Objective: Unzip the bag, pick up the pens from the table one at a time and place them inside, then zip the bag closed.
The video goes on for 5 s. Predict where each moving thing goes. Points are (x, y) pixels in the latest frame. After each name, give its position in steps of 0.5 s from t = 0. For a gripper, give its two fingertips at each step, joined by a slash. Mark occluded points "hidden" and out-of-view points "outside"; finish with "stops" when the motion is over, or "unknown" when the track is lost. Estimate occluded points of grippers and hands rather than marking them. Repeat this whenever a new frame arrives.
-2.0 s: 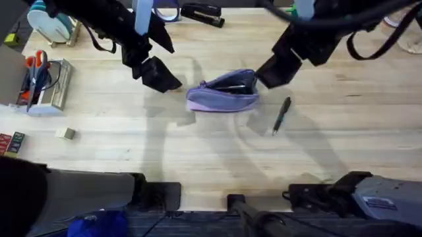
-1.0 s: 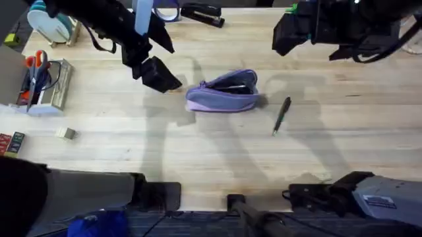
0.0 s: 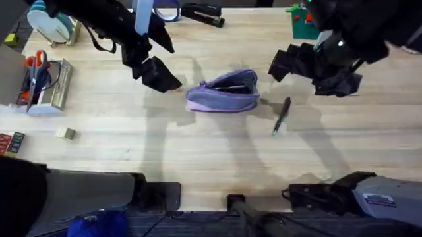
black pen with teal accents: (282, 116) (282, 116) (282, 116) (282, 116) (282, 116) (282, 116) (282, 116) (280, 115) (281, 98) (284, 66) (274, 49)
robot's right gripper: (282, 78)/(316, 91) (281, 86)/(310, 103) (274, 96)/(300, 111) (274, 101)/(299, 116) (273, 102)/(298, 118) (271, 104)/(297, 118) (277, 108)/(289, 115) (280, 111)/(283, 112) (281, 99)/(282, 99) (284, 55)/(285, 55) (279, 32)/(279, 32)

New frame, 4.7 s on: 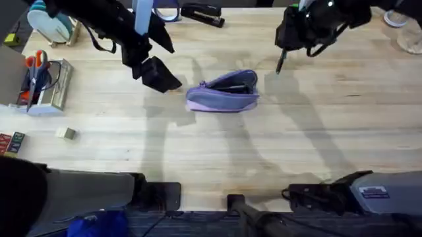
black pen with teal accents: (285, 52) (267, 47) (247, 47) (245, 63) (236, 73) (233, 80) (232, 85) (231, 89) stops
robot's left gripper: (174, 52)/(181, 81) (174, 52)/(181, 81) (174, 52)/(181, 81) (174, 52)/(181, 81) (174, 52)/(181, 81) (174, 52)/(181, 81) (174, 52)/(181, 81) (174, 52)/(181, 81) (174, 52)/(181, 81) (174, 48)/(181, 78) (162, 48)/(168, 78)
robot's right gripper: (285, 45)/(285, 45) (271, 31)/(271, 30) (243, 44)/(243, 44) (240, 62)/(240, 62) (231, 75)/(231, 75) (227, 86)/(227, 86) (227, 91)/(227, 91) (229, 104)/(224, 78) (229, 104)/(224, 78) (221, 82)/(227, 57) (218, 74)/(229, 52)

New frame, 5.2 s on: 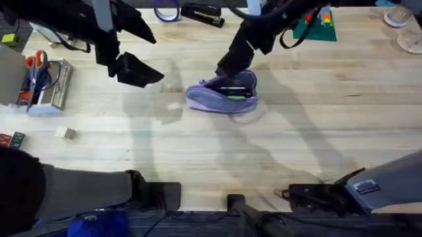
robot's left gripper: (156, 42)/(164, 73) (152, 42)/(156, 76) (157, 52)/(160, 81) (161, 55)/(163, 82) stops
robot's right gripper: (216, 70)/(229, 48) (209, 44)/(227, 25) (204, 33)/(230, 27) (194, 43)/(225, 40) (191, 47)/(228, 46) (193, 42)/(231, 54) (193, 44)/(230, 53) (191, 49)/(228, 53) (189, 63)/(224, 62) (187, 76)/(219, 74) (186, 78)/(217, 75)

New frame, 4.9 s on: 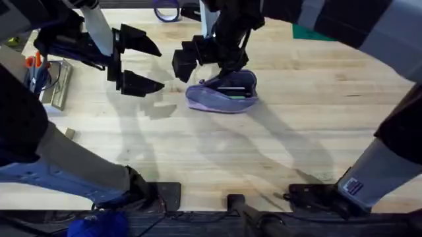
robot's left gripper: (161, 55)/(163, 82) (161, 55)/(163, 82) (161, 55)/(163, 82) (161, 55)/(163, 82) (161, 55)/(163, 82) (161, 55)/(163, 82) (161, 55)/(163, 82) (161, 55)/(163, 82) (161, 54)/(164, 82) (161, 53)/(165, 80) (177, 51)/(178, 80)
robot's right gripper: (186, 78)/(217, 76) (188, 82)/(215, 79) (192, 86)/(213, 83) (199, 85)/(203, 84) (199, 86)/(199, 86) (199, 86)/(199, 86) (201, 76)/(201, 76) (204, 69)/(204, 69) stops

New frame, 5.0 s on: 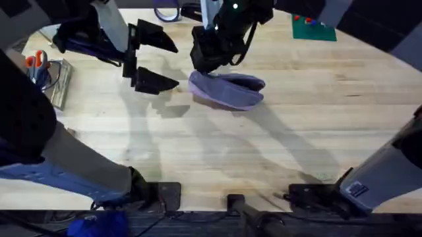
robot's left gripper: (177, 51)/(178, 80) (180, 50)/(182, 78) (181, 54)/(183, 80) (173, 57)/(176, 81) (160, 61)/(161, 86) (148, 60)/(151, 86) stops
robot's right gripper: (203, 68)/(203, 68) (202, 65)/(202, 65) (202, 65)/(202, 65) (202, 65)/(202, 65) (197, 61)/(200, 61) (182, 59)/(215, 56) (175, 51)/(209, 48) (184, 35)/(218, 37) (184, 58)/(216, 60) (182, 59)/(213, 62) (180, 61)/(212, 63)

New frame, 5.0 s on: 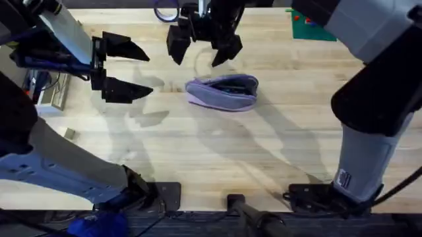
robot's right gripper: (180, 61)/(212, 63) (178, 63)/(210, 65) (178, 80)/(208, 79) (186, 83)/(205, 82) (191, 83)/(198, 83) (194, 83)/(195, 83) (196, 82)/(196, 82) (197, 73)/(197, 73) (198, 67)/(198, 67) stops

